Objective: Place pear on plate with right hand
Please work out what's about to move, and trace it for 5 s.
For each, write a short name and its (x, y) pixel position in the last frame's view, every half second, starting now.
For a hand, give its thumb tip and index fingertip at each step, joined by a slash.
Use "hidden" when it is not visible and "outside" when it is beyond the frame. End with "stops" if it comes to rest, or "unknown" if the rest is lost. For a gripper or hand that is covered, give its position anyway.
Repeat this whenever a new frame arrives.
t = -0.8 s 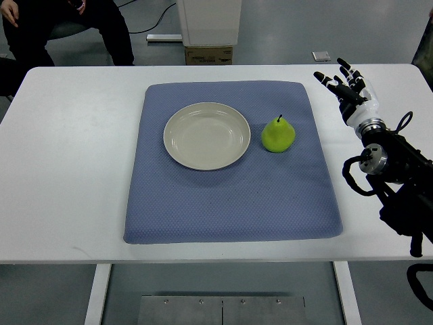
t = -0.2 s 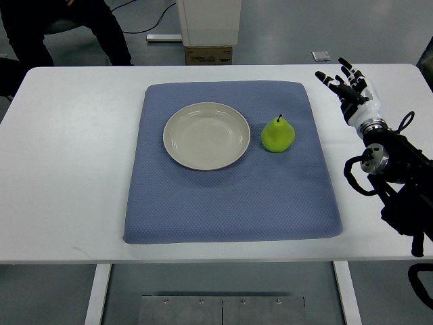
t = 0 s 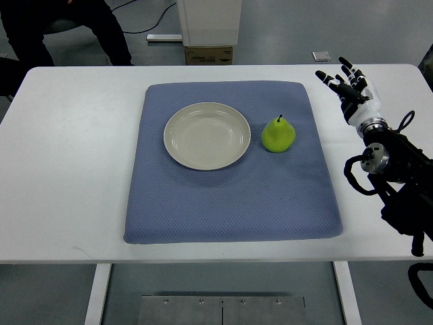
green pear: (278, 135) (278, 135) (278, 135) (278, 135) (278, 135) (278, 135) (278, 135) (278, 135) (277, 135) (272, 125) (250, 87)
right robot hand: (317, 72)/(340, 58) (315, 70)/(338, 56) (312, 68)/(335, 50) (310, 66)/(332, 44) (289, 83)/(304, 45) (273, 108)/(283, 64) (270, 129)/(277, 86) (268, 146)/(272, 103) (265, 149)/(270, 109) (260, 137)/(265, 104) (238, 102)/(243, 64)

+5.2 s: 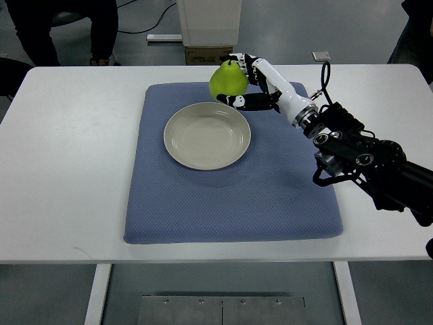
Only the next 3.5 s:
green pear: (229, 81) (207, 87) (214, 117) (217, 135) (222, 138) (225, 140) stops
right robot hand: (217, 97)/(221, 58) (196, 103)/(198, 64) (204, 131)/(205, 95) (206, 148)/(208, 114) (208, 151)/(210, 110) (208, 145)/(210, 101) (225, 135)/(228, 91) (255, 111)/(268, 71)

